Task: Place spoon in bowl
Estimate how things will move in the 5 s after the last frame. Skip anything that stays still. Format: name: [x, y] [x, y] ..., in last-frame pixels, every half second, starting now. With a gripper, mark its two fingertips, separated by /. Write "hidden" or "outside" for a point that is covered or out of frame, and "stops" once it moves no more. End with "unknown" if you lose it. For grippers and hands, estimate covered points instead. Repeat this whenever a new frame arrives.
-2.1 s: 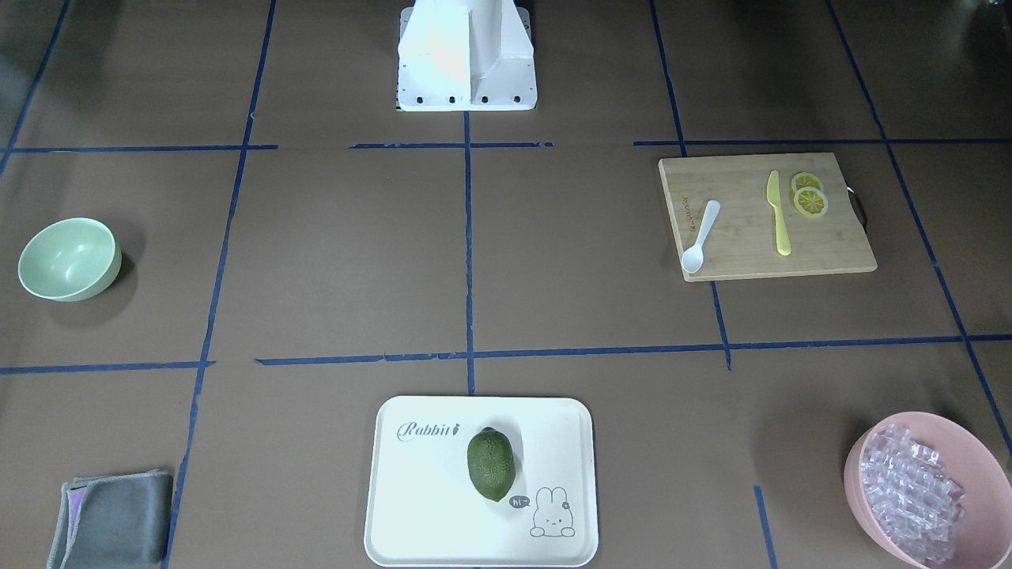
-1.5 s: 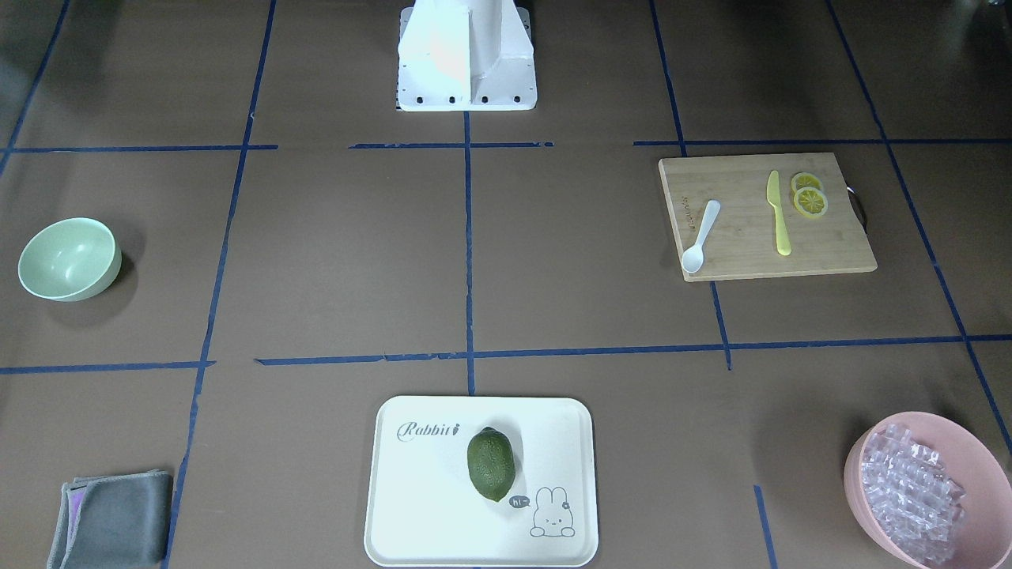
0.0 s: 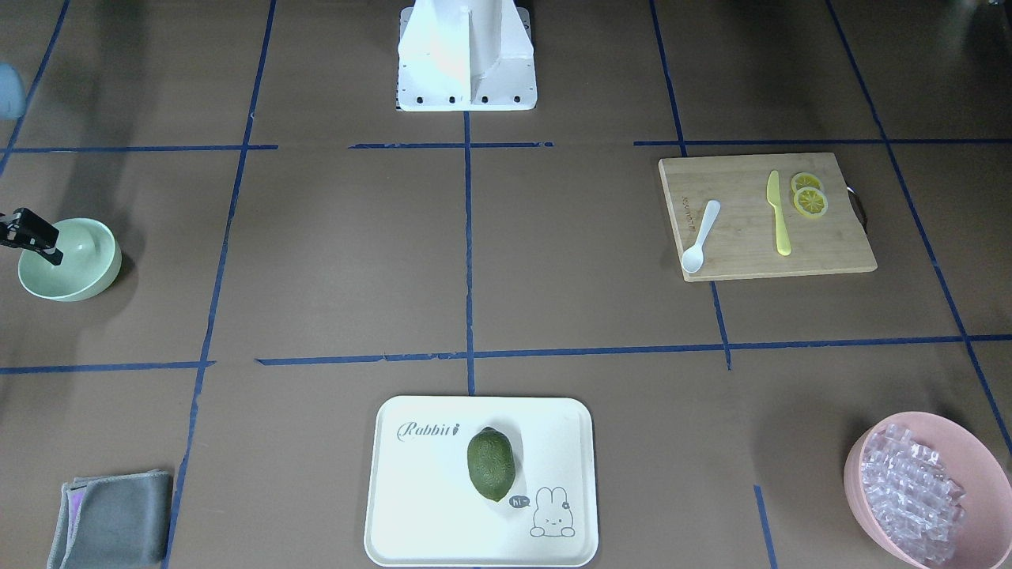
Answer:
light green bowl: [70, 259] [77, 257] [85, 255] [144, 258] [260, 264] [348, 259] [436, 255] [478, 253] stops
robot's right gripper: [60, 260]/[2, 267] [54, 258]/[22, 262] [41, 259]/[38, 259] [83, 257]/[80, 258] [229, 262]/[227, 262] [371, 240]/[368, 240] [436, 237]/[433, 236] [444, 237]/[440, 236] [443, 238]/[404, 233] [294, 252]/[225, 255] [27, 254]/outside

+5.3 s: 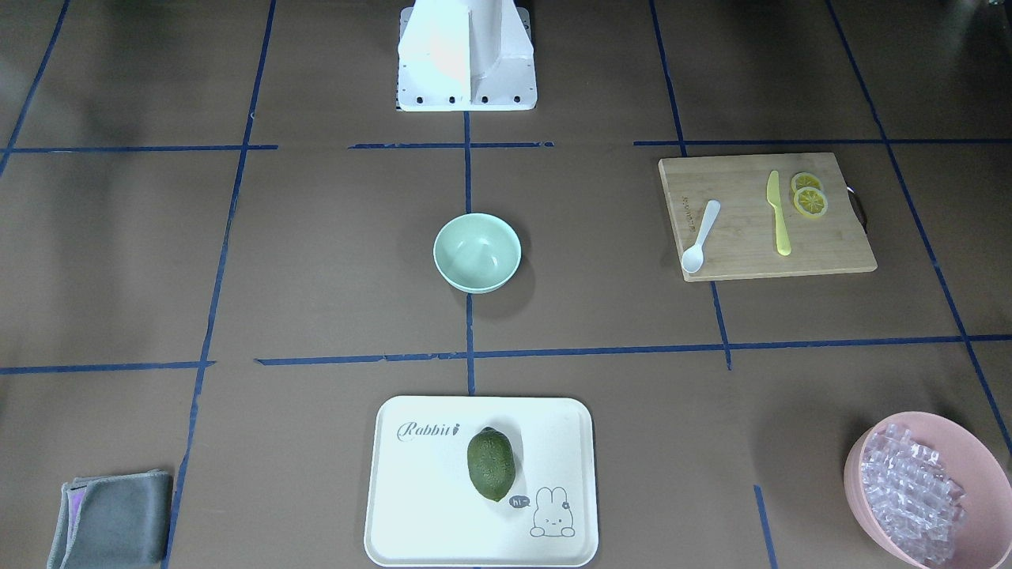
robot's left gripper: outside outside/[973, 189] [847, 233]/[790, 206] [769, 244]/[717, 222] [743, 241]/[695, 219] [733, 239]/[685, 217] [730, 241]/[683, 218] [728, 243]/[683, 222] [712, 239]/[696, 232] [707, 236]/[698, 232] [694, 237]/[685, 233]

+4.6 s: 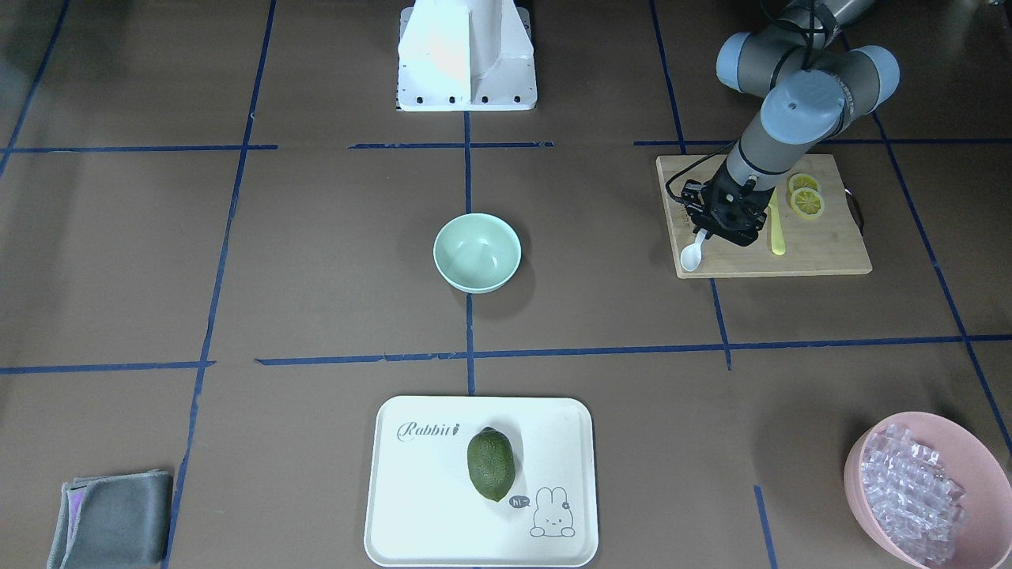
white plastic spoon: [697, 237] [675, 243] [631, 239] [584, 234] [518, 232] [479, 237] stops
robot's left gripper: [706, 236]/[698, 232] [684, 239]/[675, 235] [650, 238]/[640, 235] [606, 227]/[596, 224] [521, 222]/[510, 220] [487, 227]/[477, 224] [502, 226]/[460, 217] [556, 243]/[501, 228] [730, 274]/[669, 255] [911, 268]/[847, 253] [994, 238]/[933, 230]

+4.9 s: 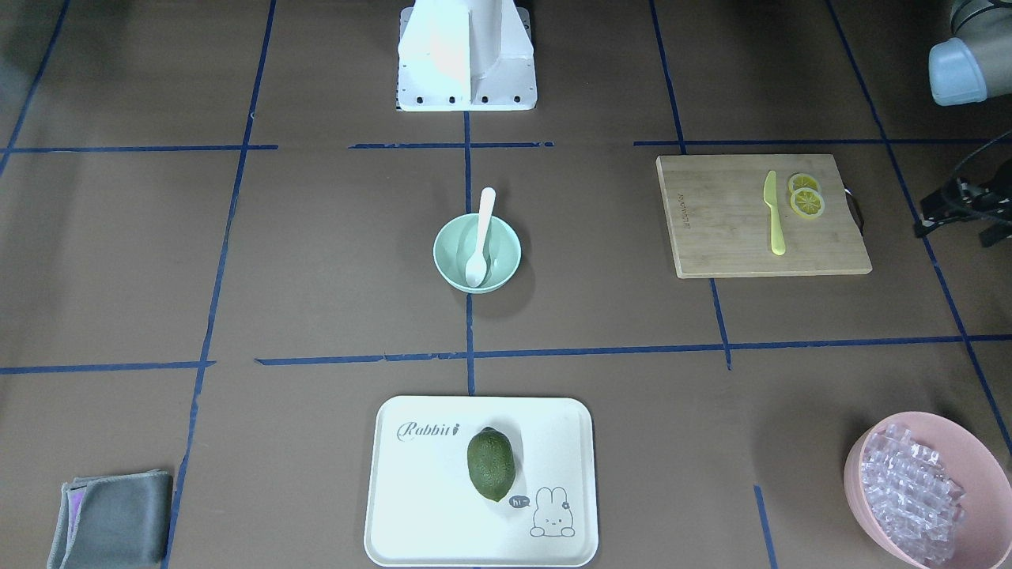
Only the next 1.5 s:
robot's left gripper: [983, 242]/[921, 233] outside/[1006, 215] outside outside

